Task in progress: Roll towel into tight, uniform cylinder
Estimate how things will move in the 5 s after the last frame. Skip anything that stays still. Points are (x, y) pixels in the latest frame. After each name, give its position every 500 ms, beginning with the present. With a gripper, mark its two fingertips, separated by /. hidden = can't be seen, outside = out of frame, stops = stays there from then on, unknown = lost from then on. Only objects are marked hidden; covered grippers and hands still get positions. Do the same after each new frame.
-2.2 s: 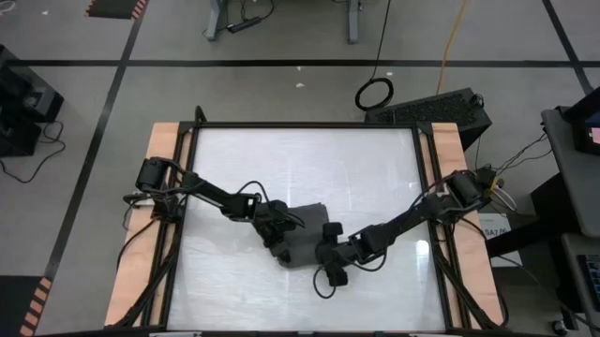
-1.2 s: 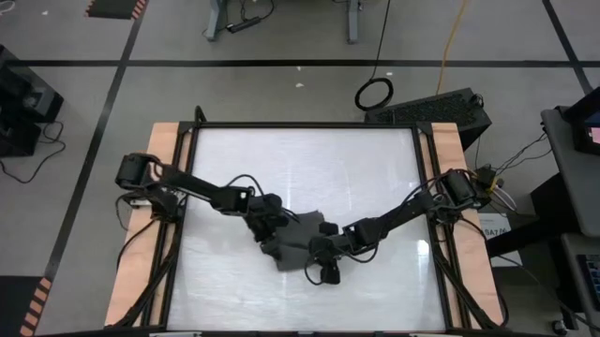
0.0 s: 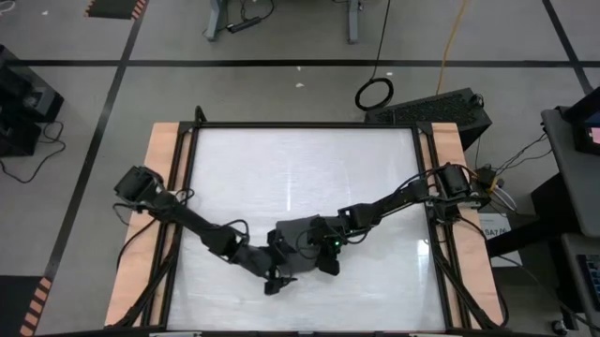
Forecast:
robot's left gripper: (297, 254)/(297, 281) (288, 255)/(288, 280) (286, 259)/(286, 273) (282, 270)/(281, 277) (282, 266)/(280, 272) (282, 268)/(282, 274) (279, 271)/(279, 277) (279, 264)/(278, 270) (284, 249)/(284, 255) (275, 250)/(274, 267) (285, 254)/(282, 274)
robot's right gripper: (318, 263)/(319, 260) (318, 263)/(318, 260) (316, 263)/(316, 261) (326, 271)/(325, 257) (322, 282)/(321, 261) (316, 285)/(315, 265) (314, 276)/(315, 257) (311, 269)/(311, 254) (315, 274)/(318, 264) (319, 278)/(320, 267) (319, 279)/(319, 268)

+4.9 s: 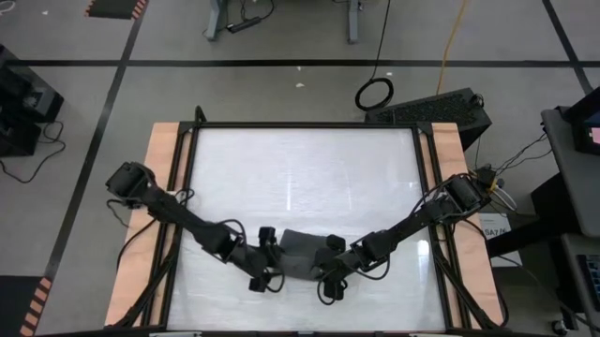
dark gray towel: (303, 256) (303, 256) (305, 256) (307, 254) (307, 252) (303, 258) (303, 266) (302, 268) (300, 268) stops
robot's left gripper: (285, 253)/(281, 275) (285, 258)/(283, 268) (285, 260)/(285, 263) (287, 260)/(287, 261) (287, 257)/(287, 258) (286, 258)/(286, 259) (285, 264)/(285, 264) (282, 266)/(282, 267) stops
robot's right gripper: (319, 279)/(320, 268) (319, 279)/(319, 268) (326, 277)/(326, 264) (328, 280)/(331, 264) (325, 274)/(329, 257) (325, 267)/(325, 265) (328, 277)/(328, 276) (326, 277)/(326, 276) (323, 270)/(324, 266) (325, 299)/(322, 282) (315, 282)/(314, 264)

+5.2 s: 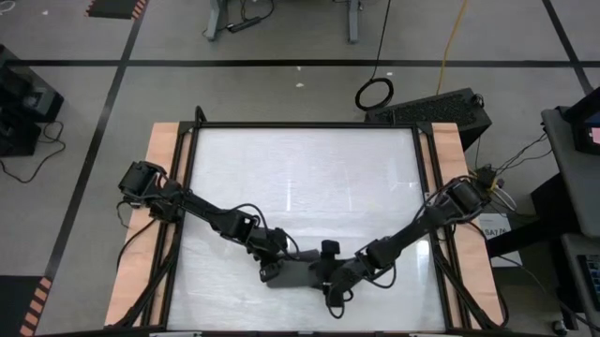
dark gray towel: (296, 269) (294, 270) (293, 271) (294, 273) (295, 275) (295, 276) (295, 277) (296, 280) (297, 283) (299, 279) (294, 277)
robot's left gripper: (278, 265)/(278, 267) (271, 259)/(274, 270) (276, 274)/(276, 294) (275, 275)/(274, 298) (273, 278)/(273, 289) (274, 278)/(273, 287) (274, 280)/(274, 289) (274, 287)/(273, 292) (271, 288)/(271, 291) (274, 277)/(274, 279) (273, 271)/(274, 273)
robot's right gripper: (311, 286)/(311, 269) (311, 287)/(310, 271) (311, 289)/(310, 273) (312, 289)/(311, 274) (323, 296)/(320, 277) (318, 292)/(316, 273) (316, 290)/(315, 273) (318, 288)/(318, 285) (320, 290)/(320, 288) (322, 285)/(322, 283) (323, 284)/(324, 277)

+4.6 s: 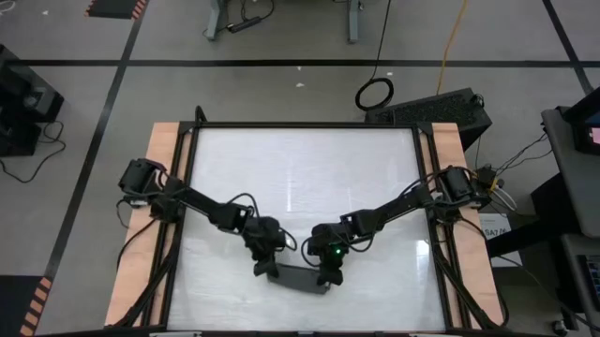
dark gray towel: (299, 278) (294, 277) (295, 274) (295, 272) (293, 268) (291, 264) (292, 262) (295, 260) (295, 259) (291, 259) (289, 259)
robot's left gripper: (273, 276)/(274, 278) (272, 272)/(272, 273) (275, 272)/(276, 273) (276, 271)/(277, 272) (275, 272)/(278, 274) (283, 254)/(283, 266) (290, 253)/(290, 264) (289, 248)/(289, 250) (285, 253)/(286, 255) (284, 252)/(285, 254) (276, 247)/(276, 249)
robot's right gripper: (322, 286)/(322, 283) (326, 284)/(326, 276) (316, 285)/(315, 276) (295, 275)/(295, 275) (295, 274)/(295, 274) (294, 267)/(294, 267) (293, 265)/(293, 265) (297, 270)/(297, 270) (303, 266)/(303, 266) (288, 264)/(288, 264) (286, 266)/(286, 266)

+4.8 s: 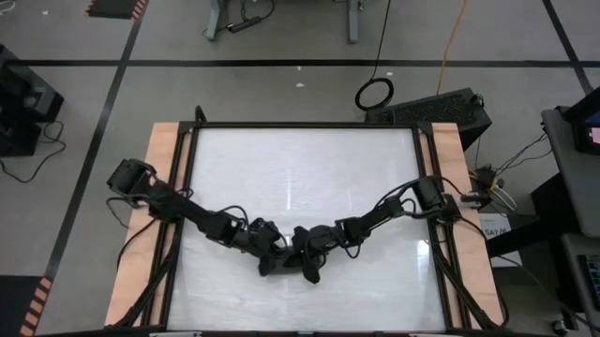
robot's left gripper: (281, 251)/(281, 254) (281, 255)/(281, 258) (281, 256)/(282, 259) (279, 255)/(280, 258) (287, 256)/(287, 259) (285, 252)/(286, 258) (281, 245)/(281, 250) (279, 247)/(279, 247) (280, 238)/(280, 238) (276, 214)/(276, 214) (271, 208)/(271, 209)
robot's right gripper: (285, 266)/(285, 266) (285, 263)/(285, 263) (285, 263)/(285, 263) (288, 255)/(288, 255) (289, 252)/(289, 252) (292, 252)/(292, 252) (293, 254)/(293, 254) (293, 253)/(293, 253) (293, 241)/(293, 241) (315, 222)/(315, 222) (358, 210)/(358, 210)

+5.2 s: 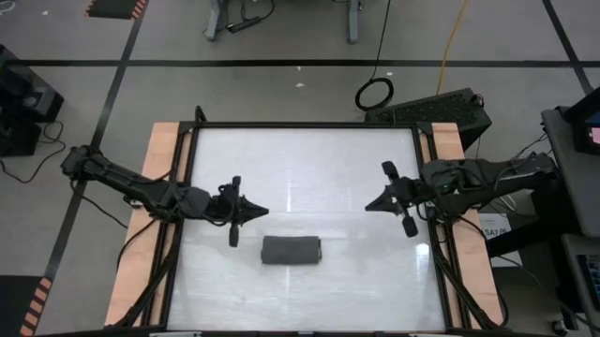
robot's left gripper: (269, 213)/(269, 213) (266, 216)/(266, 216) (259, 219)/(259, 219) (251, 221)/(251, 221) (248, 218)/(248, 218) (240, 207)/(240, 207) (239, 202)/(239, 203) (239, 197)/(239, 197) (240, 204)/(240, 204) (240, 203)/(240, 203) (239, 196)/(239, 196)
robot's right gripper: (365, 210)/(365, 210) (365, 211)/(365, 211) (361, 213)/(361, 213) (362, 216)/(362, 216) (363, 210)/(363, 210) (369, 207)/(369, 207) (374, 203)/(374, 203) (377, 201)/(377, 201) stops

